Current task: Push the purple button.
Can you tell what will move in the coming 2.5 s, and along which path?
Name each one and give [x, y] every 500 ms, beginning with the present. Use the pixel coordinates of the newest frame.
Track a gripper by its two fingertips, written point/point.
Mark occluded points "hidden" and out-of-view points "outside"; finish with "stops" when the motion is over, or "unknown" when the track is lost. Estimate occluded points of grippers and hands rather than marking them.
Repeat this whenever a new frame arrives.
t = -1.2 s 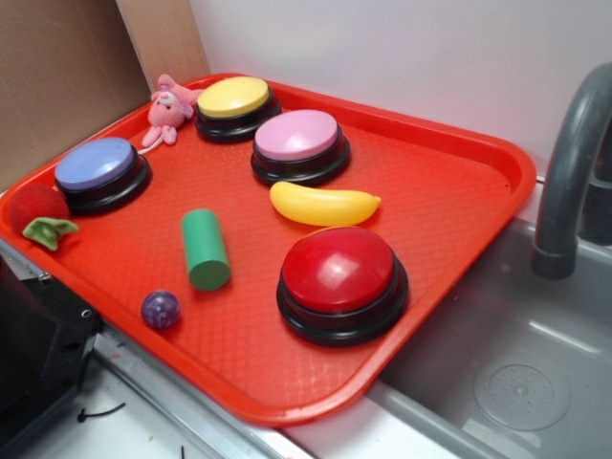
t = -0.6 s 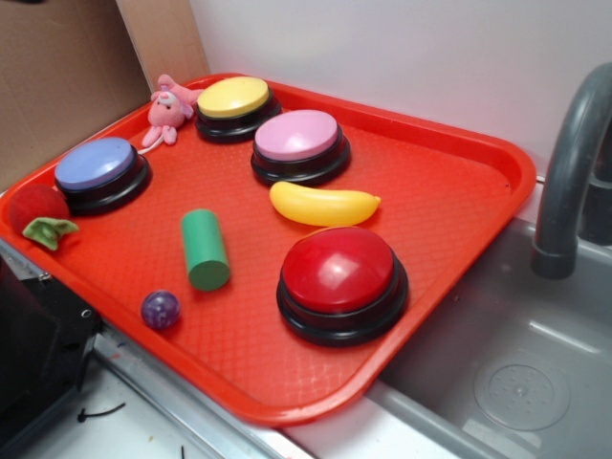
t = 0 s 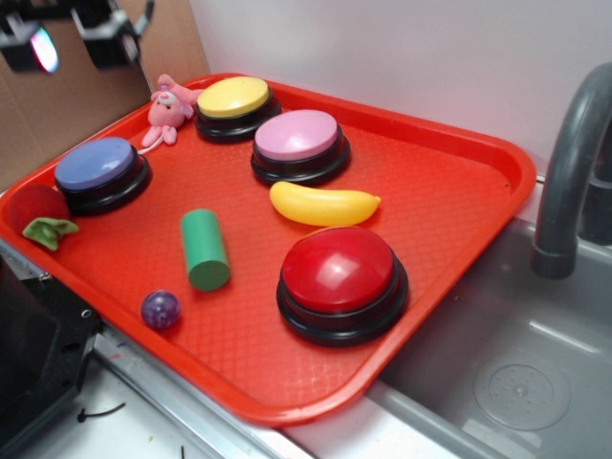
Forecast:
robot's right gripper: [50, 71]/[118, 67] [63, 136]/[129, 127] [70, 157]/[134, 148] [54, 129]/[118, 123] [40, 92]/[105, 85] [35, 80]/[101, 74]

